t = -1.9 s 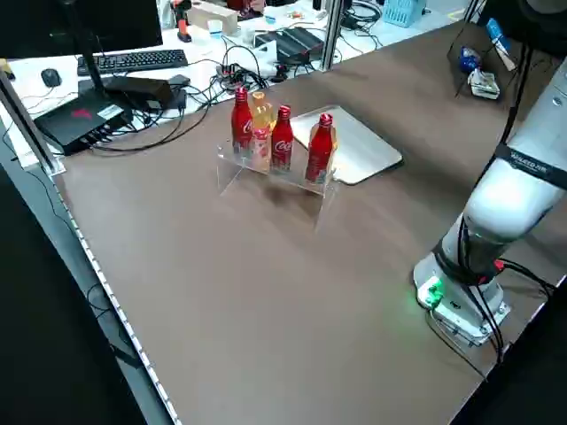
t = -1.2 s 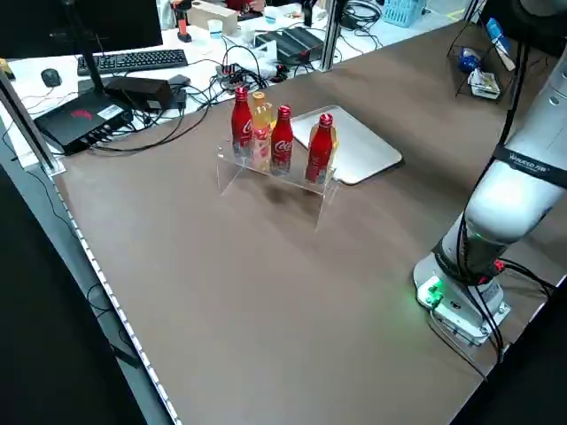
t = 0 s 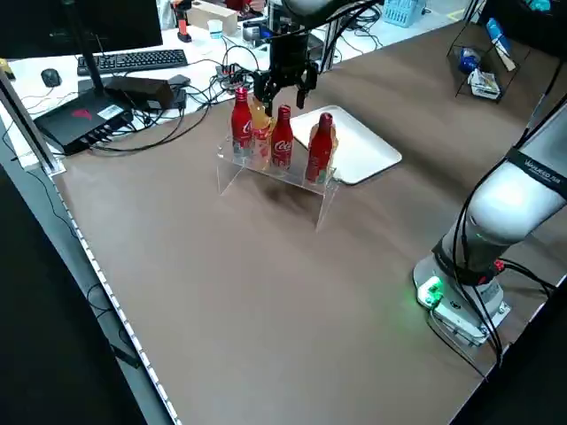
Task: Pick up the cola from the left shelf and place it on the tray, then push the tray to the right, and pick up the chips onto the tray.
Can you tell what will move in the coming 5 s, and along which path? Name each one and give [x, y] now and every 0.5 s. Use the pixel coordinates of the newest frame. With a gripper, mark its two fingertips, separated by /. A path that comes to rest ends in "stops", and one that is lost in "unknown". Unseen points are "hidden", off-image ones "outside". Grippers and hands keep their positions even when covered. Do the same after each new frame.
red cola bottle: [282, 142] [283, 141] [283, 140] [291, 125] [300, 108] [311, 96] [329, 106] [334, 111] [339, 117] stops
left gripper: [268, 115]/[300, 107] [273, 117]/[297, 111] [277, 119]/[294, 115] [286, 102]/[301, 98] [295, 81]/[309, 78] [307, 68]/[320, 65] [324, 86]/[334, 81] [316, 93]/[331, 86] [309, 99]/[329, 91] [304, 112]/[324, 103] [304, 130]/[318, 123]

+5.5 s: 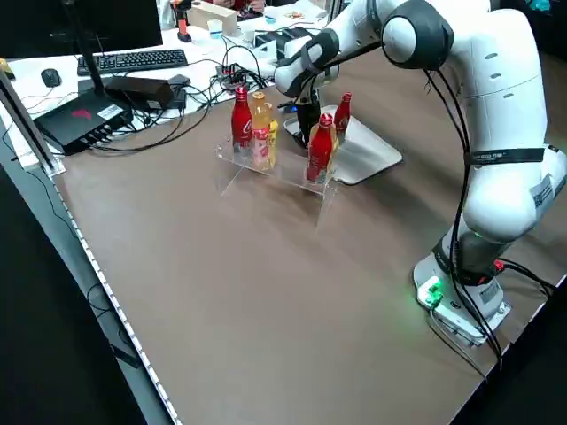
red cola bottle: [342, 120] [353, 116] [363, 112] [382, 106] [416, 97] stops
white rectangular tray: [343, 144] [353, 139] [363, 134] [381, 128] [414, 120] stops
teal chips bag: [540, 4] [540, 4] [540, 4] [540, 4] hidden hidden hidden [429, 96] [428, 102] [427, 108] [427, 109]
left gripper: [303, 148]/[313, 143] [318, 146]/[325, 141] [333, 143]/[338, 139] [355, 139]/[359, 135] [392, 131]/[396, 127] [366, 101]/[377, 98] [339, 71]/[357, 68] [315, 43]/[339, 40] outside outside outside

